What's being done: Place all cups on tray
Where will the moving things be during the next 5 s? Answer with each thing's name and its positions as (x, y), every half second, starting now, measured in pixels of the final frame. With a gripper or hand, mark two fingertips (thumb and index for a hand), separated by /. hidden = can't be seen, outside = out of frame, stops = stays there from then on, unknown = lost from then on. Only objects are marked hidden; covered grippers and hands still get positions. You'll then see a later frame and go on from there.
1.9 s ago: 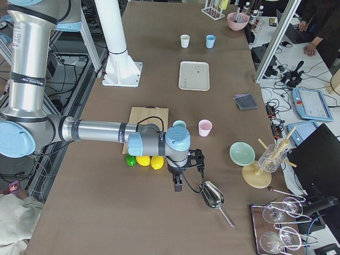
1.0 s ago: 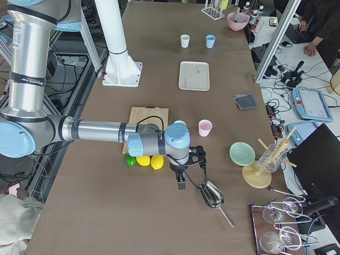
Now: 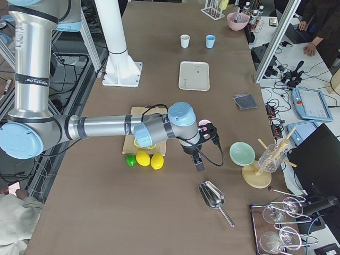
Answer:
white cup: (185, 41) (185, 41) (185, 41) (185, 41) (185, 41) (185, 43) (187, 49) (188, 55) (189, 60) (188, 61) (187, 62)
robot's left gripper: outside outside (196, 14)/(194, 18) (191, 29)/(189, 33) (189, 34)/(186, 38) (187, 38)/(185, 41) (189, 42)/(189, 42) (190, 53)/(190, 53) (189, 58)/(189, 59) (190, 55)/(189, 58) (198, 29)/(194, 35)
robot's right gripper: (194, 152)/(200, 169) (201, 142)/(206, 159) (203, 129)/(203, 145) (201, 128)/(202, 143) (201, 128)/(202, 143) (201, 128)/(202, 144) (201, 129)/(202, 144) (201, 129)/(201, 144) (201, 129)/(201, 144) (202, 128)/(202, 143) (209, 124)/(211, 138)

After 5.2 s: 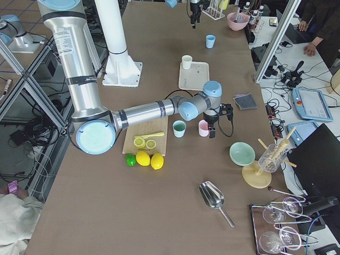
pink cup: (205, 128) (205, 128) (205, 126) (205, 108) (204, 90) (203, 79) stops
hand of person in white clothes: (16, 192)/(19, 188) (17, 190)/(19, 187) (18, 189)/(20, 185) outside outside outside outside (38, 174)/(43, 179) outside outside outside
robot's left gripper: (198, 23)/(194, 29) (197, 20)/(193, 26) (198, 20)/(194, 26) (198, 20)/(194, 26) (198, 20)/(193, 26) (197, 20)/(193, 26) (197, 20)/(193, 26) (198, 21)/(194, 27) (206, 23)/(204, 28) (217, 27)/(215, 33) (216, 31)/(215, 36)
robot's right gripper: (209, 124)/(211, 137) (204, 126)/(206, 138) (203, 130)/(204, 136) (209, 120)/(209, 120) (206, 93)/(206, 94) (201, 78)/(201, 78) (204, 77)/(202, 80) (208, 72)/(205, 80) (205, 77)/(203, 88) (198, 84)/(197, 95) (196, 85)/(196, 97)

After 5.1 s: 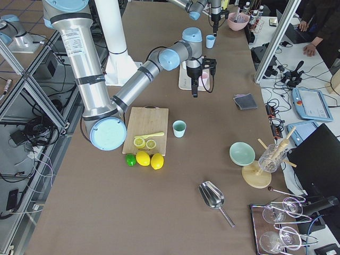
blue cup: (210, 41) (210, 41) (210, 42) (207, 49) (205, 56) (203, 60) (202, 62) stops
robot's left gripper: (216, 31)/(214, 36) (211, 36)/(209, 41) (209, 40)/(209, 41) (211, 42)/(211, 42) (205, 53)/(205, 53) (200, 61)/(200, 61) (201, 60)/(201, 61) (207, 34)/(205, 39) (207, 18)/(203, 23) stops
robot's right gripper: (196, 85)/(196, 97) (196, 86)/(195, 97) (196, 86)/(196, 97) (196, 88)/(195, 99) (194, 94)/(194, 106) (192, 100)/(193, 113) (191, 104)/(193, 116) (187, 110)/(188, 122) (185, 121)/(185, 133) (182, 126)/(183, 137) (179, 130)/(180, 137)

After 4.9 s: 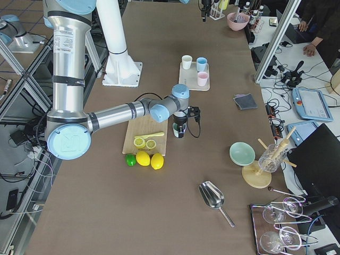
green cup: (179, 129) (183, 112) (186, 96) (189, 82) (189, 78) stops
robot's left gripper: (207, 17)/(204, 22) (207, 17)/(204, 22) (207, 17)/(204, 22) (207, 18)/(204, 23) (207, 18)/(204, 23) (207, 18)/(203, 23) (205, 8)/(201, 14) outside/(191, 1) outside outside outside
robot's right gripper: (179, 129)/(180, 137) (181, 129)/(181, 130) (189, 102)/(189, 102) (188, 82)/(188, 82) (188, 77)/(188, 78) (198, 73)/(196, 81) (209, 90)/(209, 101) (206, 128)/(210, 143) (185, 160)/(187, 178) (180, 164)/(181, 182) (179, 165)/(180, 183)

